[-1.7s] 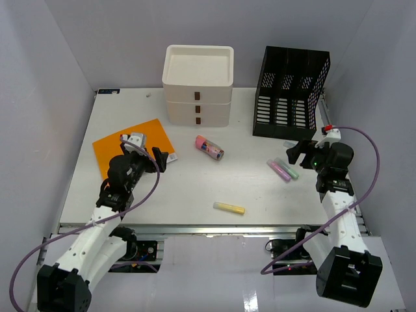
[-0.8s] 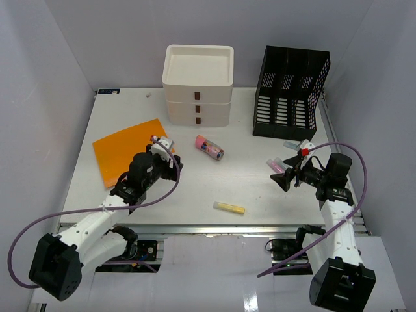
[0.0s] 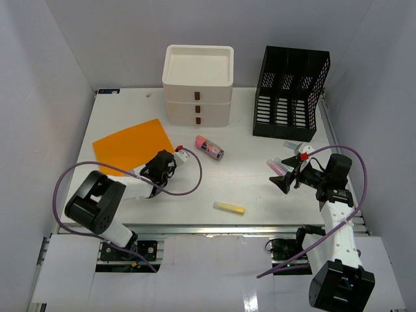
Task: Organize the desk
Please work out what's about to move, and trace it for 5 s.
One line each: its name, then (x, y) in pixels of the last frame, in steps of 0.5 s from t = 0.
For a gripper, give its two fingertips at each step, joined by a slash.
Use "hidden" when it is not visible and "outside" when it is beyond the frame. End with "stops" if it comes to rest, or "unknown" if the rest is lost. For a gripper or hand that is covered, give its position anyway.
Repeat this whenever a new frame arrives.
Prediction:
orange folder: (133, 153) (134, 150) (137, 147) (148, 151) (157, 156) (161, 159) (166, 162) (168, 165) (168, 168) (178, 153) (202, 145)
robot's left gripper: (153, 160)/(160, 166) (158, 161)/(158, 161) (159, 148)/(160, 149) (168, 155)/(169, 155) (173, 165)/(174, 166) (174, 168)/(175, 169) (168, 164)/(179, 173) (166, 165)/(180, 176) (170, 165)/(172, 167) (167, 152)/(170, 154) (188, 139)/(190, 141)
robot's right gripper: (269, 177)/(281, 161) (269, 177)/(281, 161) (269, 177)/(281, 161) (244, 167)/(245, 145) (200, 149)/(194, 127) (190, 162)/(180, 145) (184, 158)/(184, 158) (188, 155)/(188, 155) (189, 153)/(187, 147) (225, 120)/(230, 96) (264, 137)/(275, 122)

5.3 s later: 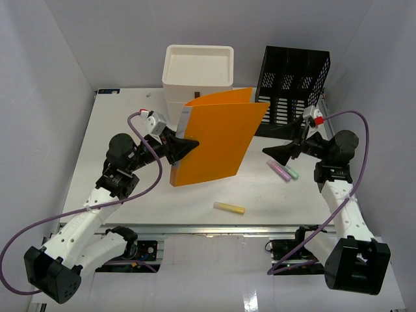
orange folder: (216, 138) (224, 148) (221, 151) (225, 151) (231, 146) (235, 152) (241, 136) (252, 89) (262, 77) (258, 55) (259, 58)
robot's left gripper: (197, 139)/(199, 142) (201, 149)/(201, 152) (202, 156)/(202, 159) (200, 145)/(203, 160) (194, 138)/(202, 158) (203, 146)/(205, 153) (202, 143)/(203, 145) (210, 88)/(211, 90) (246, 76)/(248, 77) (239, 57)/(242, 57) (241, 55)/(243, 55)
robot's right gripper: (263, 148)/(270, 130) (249, 149)/(252, 126) (244, 146)/(242, 142) (247, 150)/(246, 150) (250, 140)/(250, 140) (249, 141)/(249, 140) (251, 143)/(254, 121) (287, 133)/(310, 125) (301, 157)/(307, 156) stops

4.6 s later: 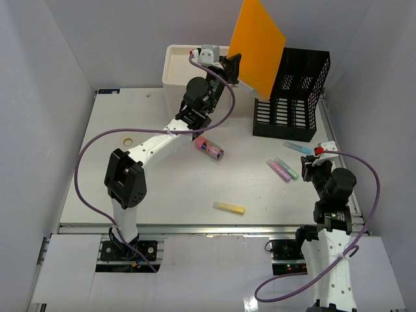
orange folder: (257, 49) (260, 61) (263, 71) (266, 79) (267, 82) stops
white drawer with brown handle: (198, 82) (198, 82) (198, 82) (198, 82) (198, 82) (198, 82) (198, 82) (198, 82) (198, 82) (200, 82) (199, 90)
robot's left gripper: (238, 53)/(240, 53) (242, 59)/(244, 59) (252, 70)/(254, 70) (259, 77)/(261, 78) (262, 63)/(282, 69) (209, 86)/(233, 97) (152, 127)/(164, 122) (188, 117)/(197, 115) (192, 97)/(203, 97) (200, 95)/(200, 95) (197, 108)/(197, 108)
robot's right gripper: (302, 157)/(306, 156) (302, 157)/(305, 156) (302, 156)/(306, 156) (302, 156)/(306, 156) (303, 156)/(307, 156) (277, 171)/(295, 158) (268, 172)/(279, 156) stops

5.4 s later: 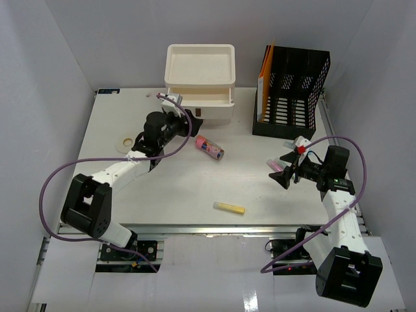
pink highlighter: (279, 170) (279, 170) (279, 170) (279, 171) (278, 171) hidden hidden hidden (207, 101) stops
robot's left gripper: (189, 117)/(202, 121) (162, 133)/(182, 142) (152, 151)/(172, 160) (151, 151)/(172, 161) (152, 151)/(172, 161) (166, 158)/(183, 171) (173, 162)/(187, 179) (181, 165)/(192, 183) (214, 191)/(218, 211) (234, 191)/(232, 211) (238, 205)/(237, 213)
robot's right gripper: (269, 173)/(280, 158) (276, 172)/(289, 163) (280, 173)/(287, 167) (278, 175)/(284, 171) (276, 175)/(279, 172) (230, 121)/(230, 115) (213, 100)/(214, 95) (210, 102)/(216, 85) (252, 159)/(257, 143) (262, 184)/(267, 169) (264, 183)/(269, 168)

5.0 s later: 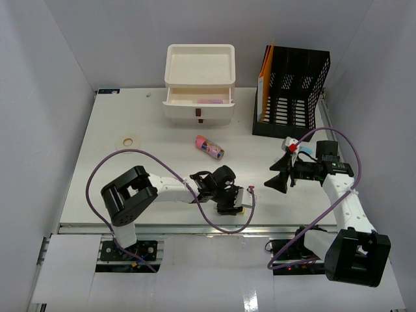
green highlighter: (287, 168) (287, 168) (287, 168) (287, 168) (287, 168) (287, 168) (288, 168) (284, 165) (274, 162) hidden hidden
robot's left gripper: (237, 205)/(236, 214) (234, 189)/(233, 195) (216, 104)/(218, 110) (210, 93)/(212, 99) (207, 81)/(213, 97) (181, 101)/(196, 115) (165, 158)/(182, 171) (159, 155)/(177, 167) (158, 154)/(176, 166) stops
robot's right gripper: (264, 183)/(269, 168) (265, 181)/(271, 167) (265, 181)/(271, 167) (265, 182)/(271, 167) (265, 181)/(271, 167) (279, 173)/(294, 163) (288, 172)/(296, 167) (285, 169)/(289, 165) (264, 156)/(266, 152) (225, 102)/(227, 96) (214, 100)/(219, 87)

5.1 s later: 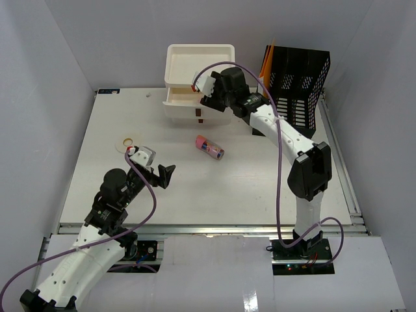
blue highlighter: hidden (298, 148) (298, 148) (298, 148) (296, 151) (283, 156) (259, 153) hidden (201, 102) (201, 101) (201, 99)
robot's left gripper: (155, 154)/(175, 165) (157, 154)/(176, 166) (157, 154)/(176, 167) (157, 154)/(176, 167) (158, 154)/(176, 167) (158, 154)/(176, 167) (157, 154)/(176, 166) (156, 154)/(175, 165) (157, 156)/(176, 166) (181, 150)/(181, 150) (188, 111)/(188, 111)
robot's right gripper: (214, 100)/(220, 84) (263, 113)/(274, 95) (292, 159)/(305, 146) (294, 154)/(305, 143) (292, 157)/(298, 150) (289, 166)/(291, 163) (228, 131)/(229, 125) (202, 95)/(204, 90) (203, 99)/(212, 82) (240, 133)/(240, 132) (267, 157)/(267, 157)

